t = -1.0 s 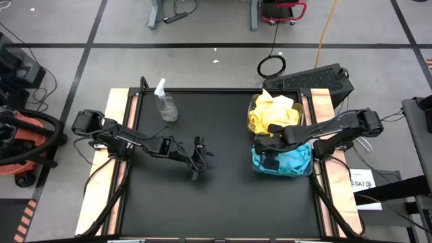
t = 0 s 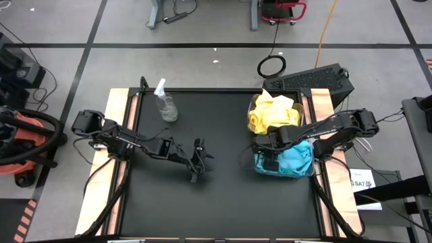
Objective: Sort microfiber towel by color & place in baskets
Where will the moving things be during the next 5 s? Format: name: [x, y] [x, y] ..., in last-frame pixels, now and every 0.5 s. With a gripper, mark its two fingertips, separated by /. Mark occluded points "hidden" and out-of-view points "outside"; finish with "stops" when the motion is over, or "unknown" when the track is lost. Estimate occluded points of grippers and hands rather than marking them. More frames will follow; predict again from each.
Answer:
robot's left gripper: [214, 159]/[212, 171] [214, 160]/[211, 172] [215, 158]/[213, 170] [220, 155]/[218, 167] [220, 153]/[218, 166] [220, 154]/[218, 166] [220, 154]/[218, 166] [220, 154]/[218, 166] [220, 152]/[218, 164] [207, 146]/[206, 157] [187, 143]/[186, 152]
robot's right gripper: [268, 154]/[268, 151] [269, 153]/[270, 143] [269, 152]/[269, 144] [270, 153]/[270, 152] [271, 156]/[271, 156] [272, 155]/[272, 151] [276, 152]/[276, 143] [262, 151]/[262, 142] [254, 152]/[253, 142] [272, 141]/[271, 131] [281, 146]/[279, 136]

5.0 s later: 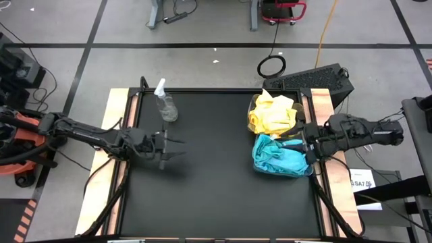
robot's left gripper: [187, 143]/[186, 152] [177, 143]/[177, 152] [174, 141]/[173, 150] stops
robot's right gripper: [281, 146]/[279, 136] [278, 151]/[276, 141] [280, 149]/[279, 141] [276, 149]/[275, 144] stops

